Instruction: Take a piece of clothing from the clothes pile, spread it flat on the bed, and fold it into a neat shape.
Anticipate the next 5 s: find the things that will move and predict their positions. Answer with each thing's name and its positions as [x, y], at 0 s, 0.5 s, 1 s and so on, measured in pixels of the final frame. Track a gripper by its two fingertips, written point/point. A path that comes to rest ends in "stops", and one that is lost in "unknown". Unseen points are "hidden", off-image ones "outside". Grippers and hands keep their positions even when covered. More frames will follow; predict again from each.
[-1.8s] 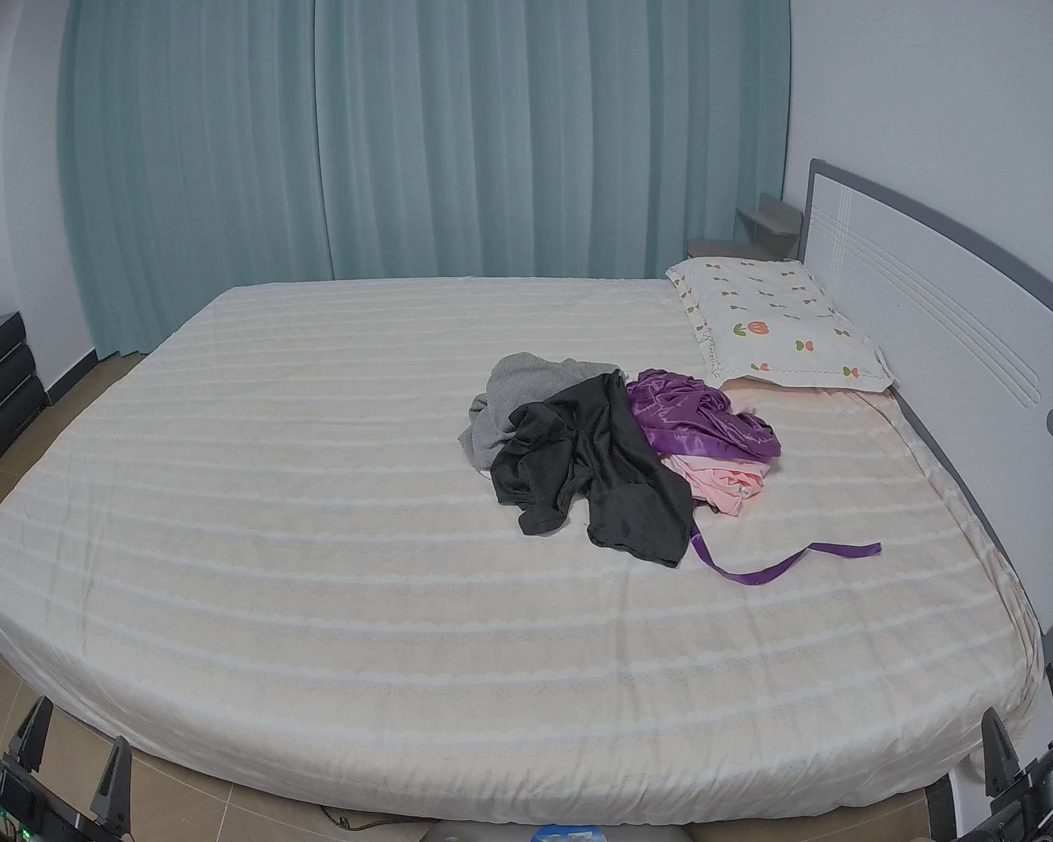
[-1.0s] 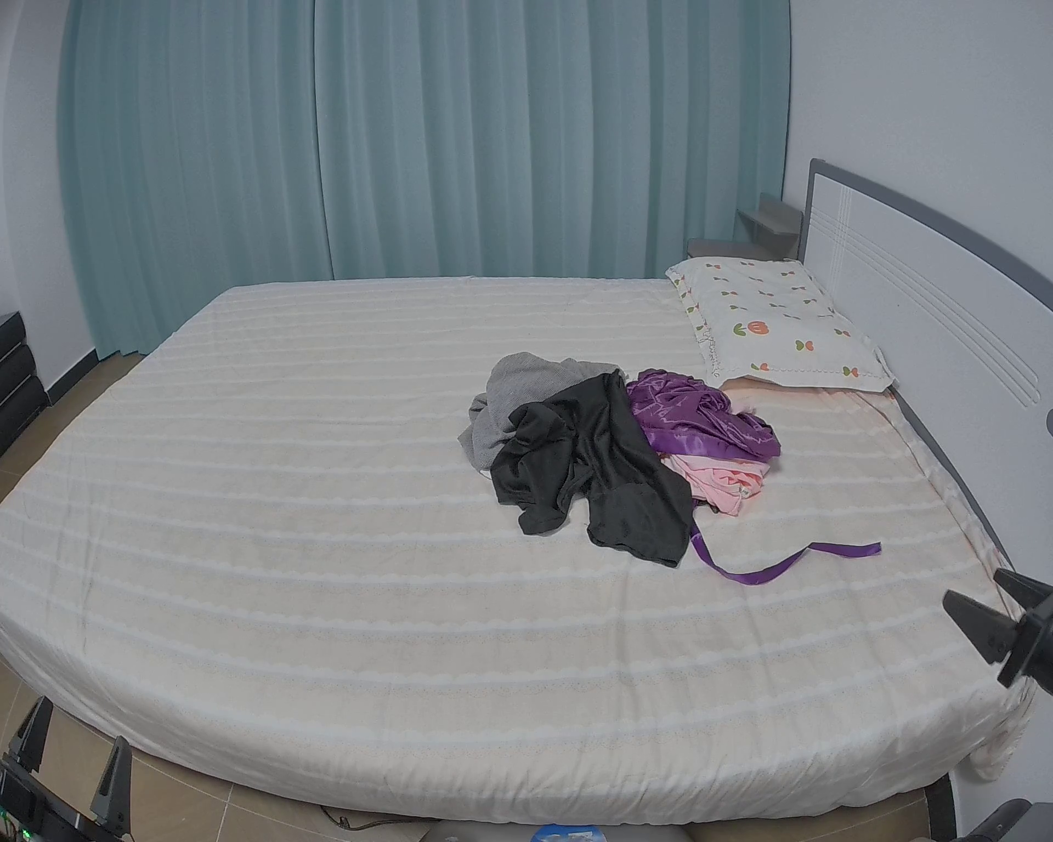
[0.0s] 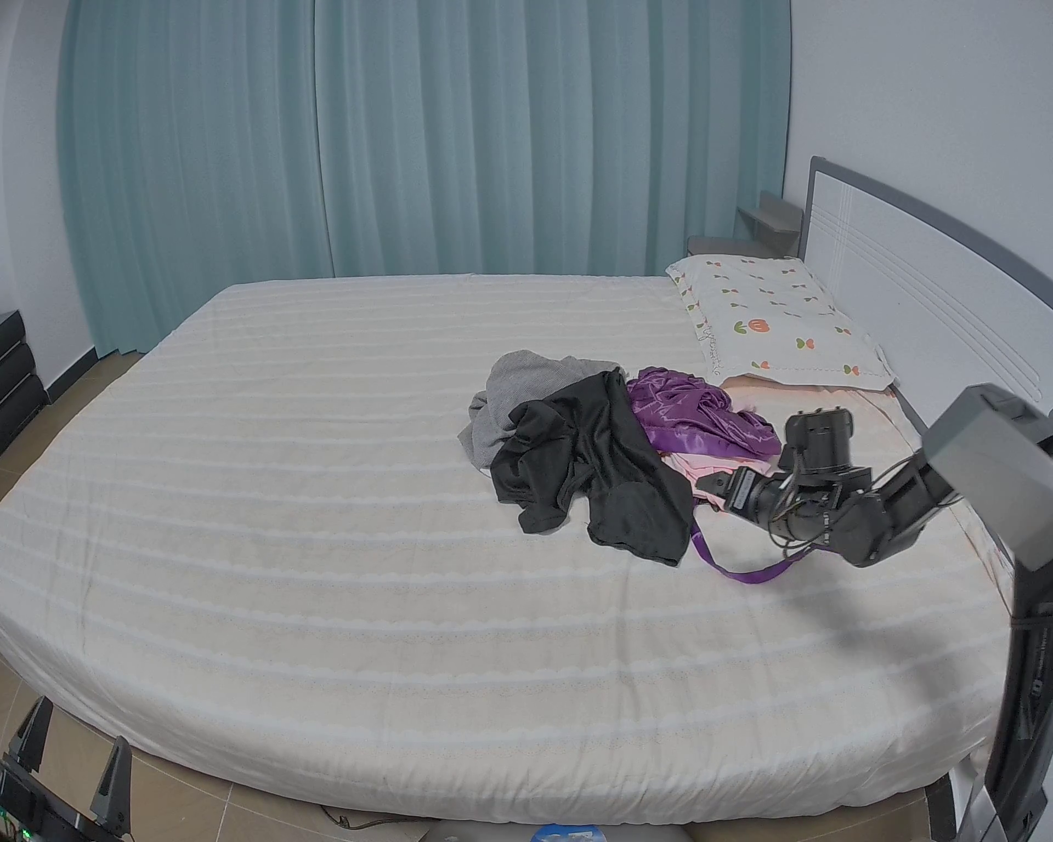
black shirt: [592, 469] [592, 469] [592, 469] [590, 468] [594, 471] [605, 482] [609, 490] [609, 489] [609, 488] [611, 490] [646, 491]
robot's right gripper: [699, 489]/[754, 516] [651, 527]/[703, 556] [634, 520]/[685, 549] [656, 527]/[659, 529] [674, 546]/[676, 548] [705, 578]/[708, 580] [674, 587]/[712, 606] [656, 576]/[702, 597] [690, 571]/[693, 574] [701, 518]/[704, 521] [735, 423]/[737, 427]

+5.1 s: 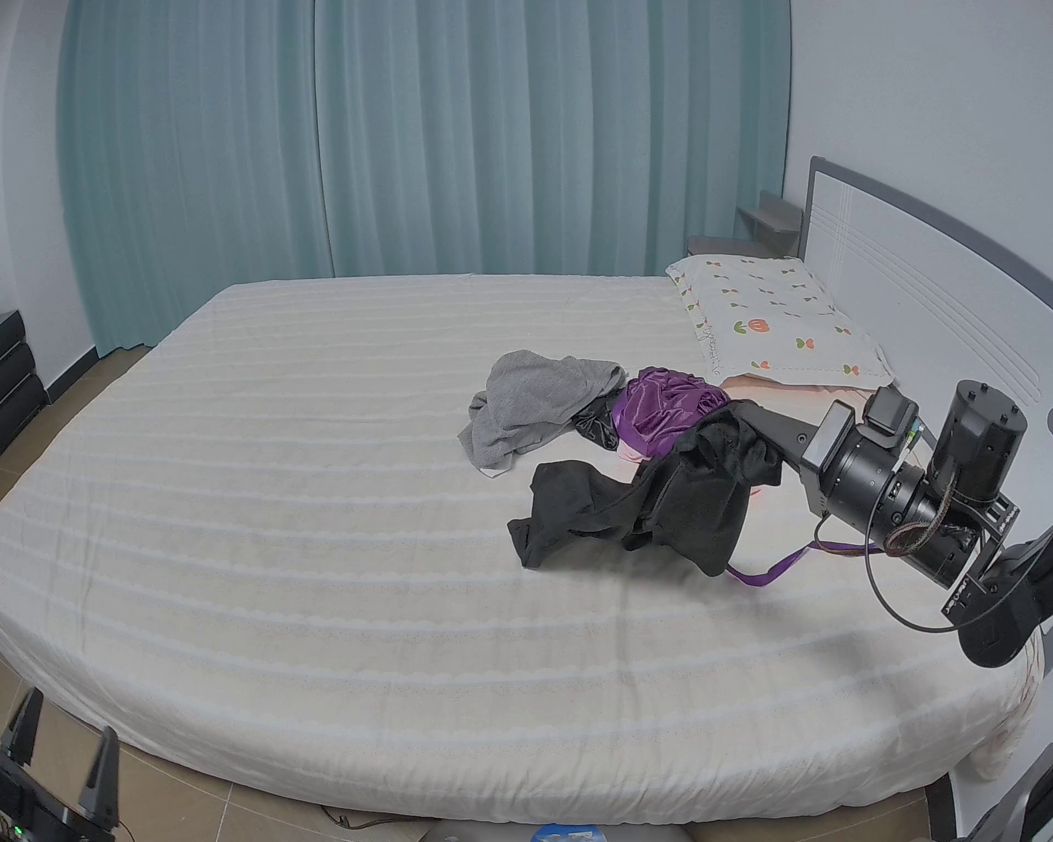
black shirt: [655, 492] [665, 478] [669, 469] [665, 468] [657, 470] [656, 465] [662, 460] [661, 474] [654, 499] [634, 499] [609, 532]
robot's left gripper: [41, 692]/[112, 731] [24, 593]/[87, 629] [188, 577]/[266, 606] [373, 596]/[459, 610] [468, 596]/[549, 604] [493, 587]/[567, 592] [507, 579]/[577, 582] [547, 577]/[557, 578] [498, 547]/[502, 546] [431, 426]/[435, 424] [409, 485]/[413, 482]
robot's right gripper: [741, 413]/[742, 417] [741, 382]/[743, 386] [745, 354]/[746, 358] [735, 356]/[736, 360] [711, 349]/[713, 354] [709, 322]/[710, 327] [721, 306]/[722, 311] [738, 302]/[740, 307] [750, 327]/[752, 331] [754, 297]/[756, 301] [745, 408]/[747, 411]

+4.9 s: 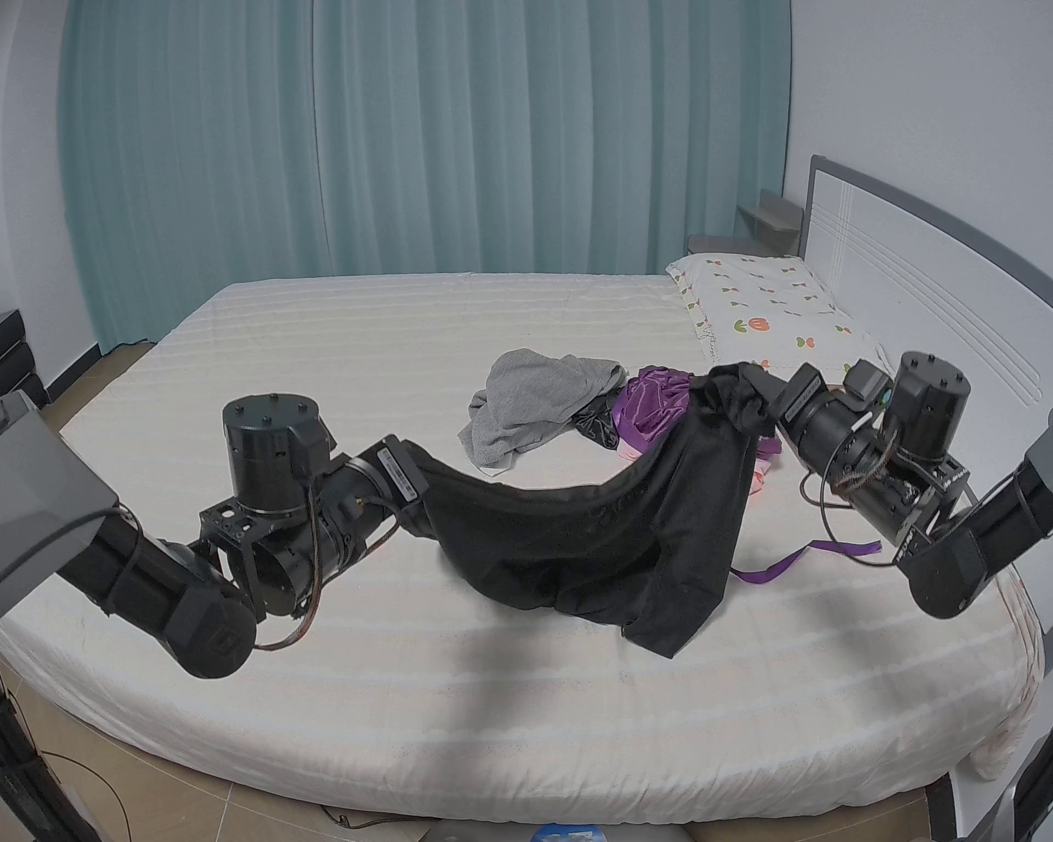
black shirt: [612, 526] [594, 556] [580, 558] [576, 551] [590, 547] [610, 550] [629, 556] [633, 559] [633, 572] [632, 564] [618, 508]
robot's left gripper: [405, 458]/[409, 456] [408, 545]/[411, 543] [402, 563]/[406, 561] [391, 549]/[394, 547] [387, 548]/[391, 545] [386, 546]/[390, 544] [385, 548]/[388, 545] [384, 552]/[388, 550] [398, 569]/[401, 567] [376, 579]/[379, 577] [322, 484]/[326, 481]
robot's right gripper: [748, 378]/[751, 382] [737, 472]/[739, 475] [735, 492]/[738, 496] [739, 487]/[742, 490] [748, 479]/[751, 482] [750, 474]/[753, 477] [751, 471]/[753, 473] [747, 475]/[750, 478] [747, 483]/[750, 485] [771, 493]/[773, 496] [849, 359]/[851, 364]

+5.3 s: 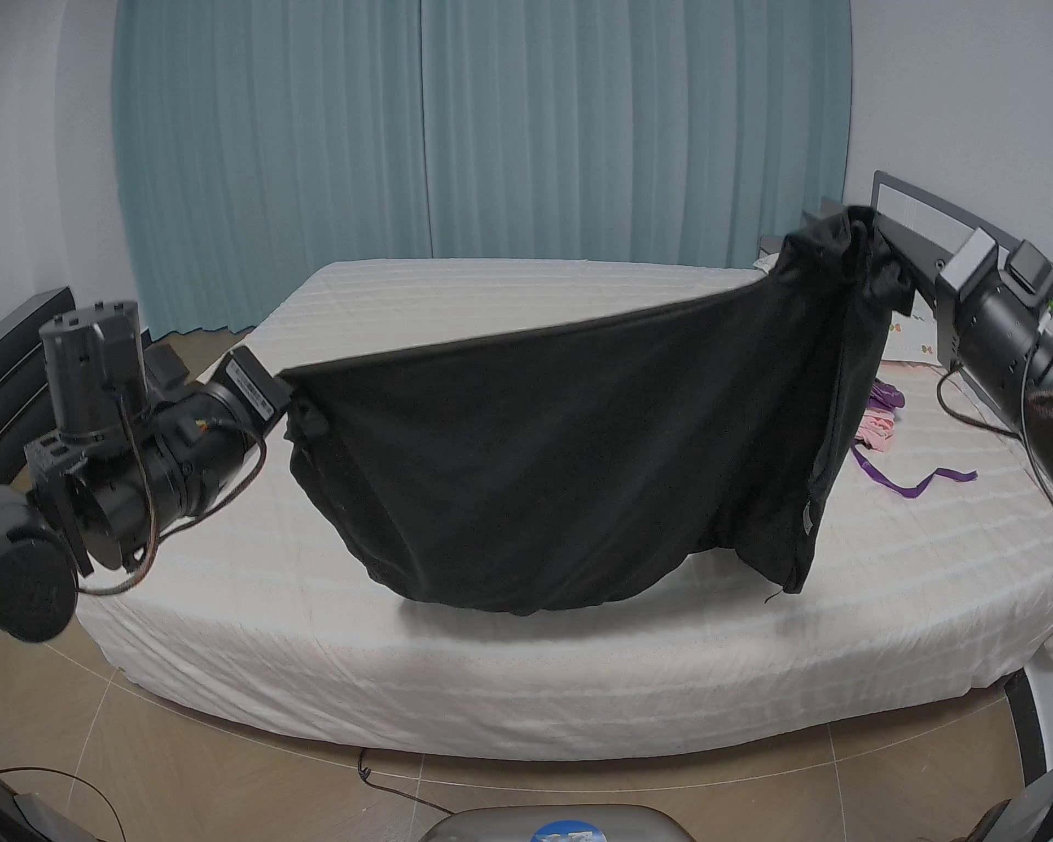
black shirt: [601, 439] [562, 486] [551, 531] [552, 562] [554, 580] [551, 591] [553, 595] [554, 600] [556, 603] [561, 604] [590, 608]
robot's left gripper: [289, 387]/[293, 383] [314, 341]/[317, 337] [361, 390]/[365, 387] [384, 435]/[387, 432] [397, 467]/[400, 465] [371, 497]/[423, 458] [342, 530]/[395, 490] [333, 560]/[386, 518] [330, 570]/[379, 521] [330, 595]/[373, 538] [330, 610]/[374, 554]
robot's right gripper: [877, 225]/[878, 231] [783, 262]/[786, 266] [724, 349]/[727, 352] [708, 390]/[711, 392] [679, 418]/[729, 448] [691, 431]/[740, 463] [705, 477]/[750, 516] [703, 512]/[748, 549] [699, 531]/[744, 570] [707, 547]/[750, 588] [706, 581]/[760, 606]

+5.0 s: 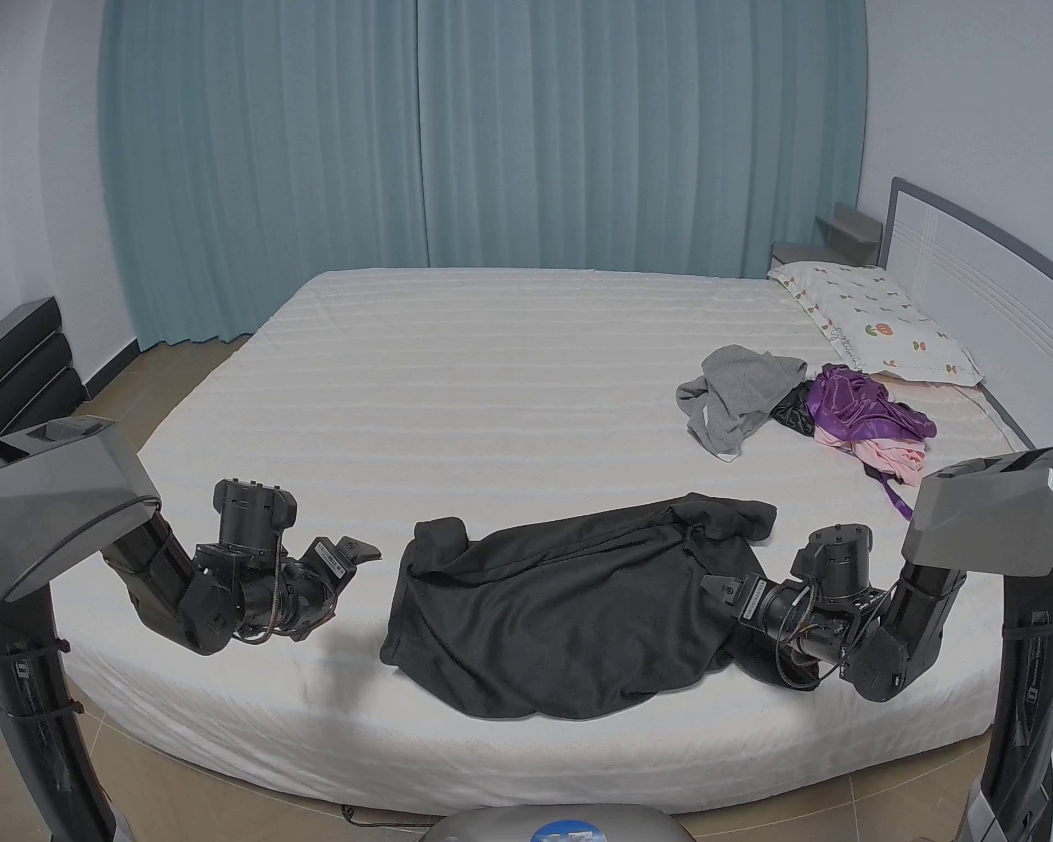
black shirt: [592, 609] [593, 610] [596, 609] [603, 608] [609, 607] [609, 607] [606, 584] [589, 578] [574, 581] stops
robot's left gripper: [330, 611]/[375, 556] [338, 619]/[385, 565] [343, 626]/[391, 573] [351, 639]/[403, 588] [354, 644]/[406, 595] [360, 651]/[414, 603] [361, 653]/[415, 605] [362, 650]/[415, 600] [347, 644]/[402, 596] [339, 651]/[394, 605] [334, 652]/[389, 608]
robot's right gripper: [709, 581]/[763, 604] [710, 592]/[765, 605] [771, 579]/[774, 580] [821, 550]/[824, 551] [829, 546]/[857, 568] [824, 554]/[859, 594] [821, 567]/[853, 609] [810, 569]/[844, 609] [799, 580]/[834, 619] [790, 588]/[828, 625] [786, 594]/[823, 631]

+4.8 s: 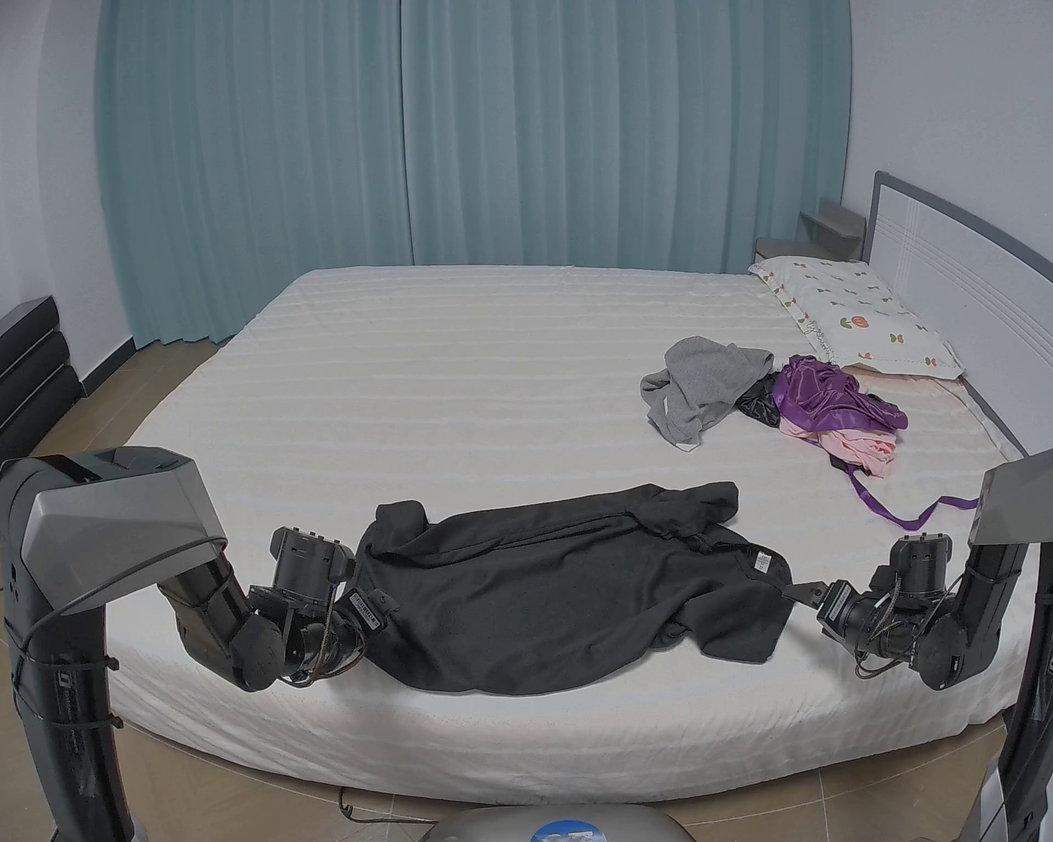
black shirt: [568, 587] [567, 587] [565, 584] [568, 580] [569, 585] [559, 608] [553, 613] [552, 620] [553, 634] [565, 637] [576, 645]
robot's left gripper: [336, 651]/[391, 607] [342, 633]/[361, 616] [337, 611]/[340, 608] [306, 584]/[309, 581] [282, 590]/[286, 587] [287, 636]/[326, 608] [280, 621]/[333, 574] [279, 616]/[331, 566] [280, 612]/[329, 559] [284, 612]/[332, 559] [296, 618]/[346, 566]
robot's right gripper: [787, 593]/[824, 630] [776, 599]/[816, 634] [756, 610]/[772, 621] [803, 595]/[805, 597] [829, 582]/[831, 584] [800, 592]/[811, 602] [804, 528]/[840, 566] [790, 536]/[825, 578] [783, 552]/[819, 593] [781, 553]/[817, 594] [774, 554]/[811, 594]

